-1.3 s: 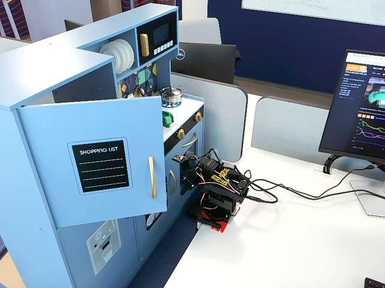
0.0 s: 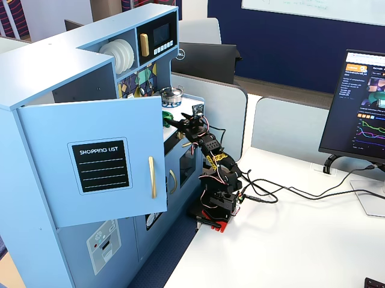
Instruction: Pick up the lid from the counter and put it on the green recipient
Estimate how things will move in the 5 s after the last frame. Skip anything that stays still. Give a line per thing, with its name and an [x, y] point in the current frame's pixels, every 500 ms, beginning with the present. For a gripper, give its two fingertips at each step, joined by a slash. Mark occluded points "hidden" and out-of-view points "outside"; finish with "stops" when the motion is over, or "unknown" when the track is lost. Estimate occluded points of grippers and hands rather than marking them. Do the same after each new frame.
green lid: [160, 118] [160, 118] [160, 118] [160, 118] [159, 118] [157, 107] [144, 97] hidden hidden hidden hidden
black robot gripper: [164, 119]/[181, 113] [164, 115]/[183, 109] [159, 120]/[177, 115] [156, 121]/[169, 117] [153, 121]/[162, 117] [153, 109]/[161, 105] [146, 100]/[152, 97] [140, 118]/[145, 115] [138, 120]/[143, 116] stops

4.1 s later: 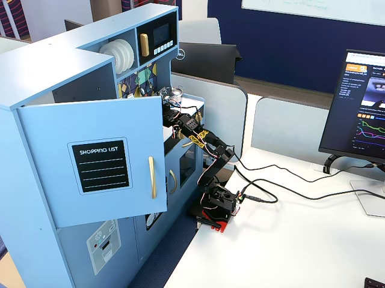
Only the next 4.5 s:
black robot gripper: [137, 120]/[143, 116] [137, 121]/[145, 116] [136, 122]/[146, 116] [136, 122]/[148, 116] [141, 126]/[152, 119] [146, 130]/[157, 122] [151, 134]/[161, 125] [162, 155]/[169, 148] [173, 175]/[178, 172] [182, 192]/[184, 190]

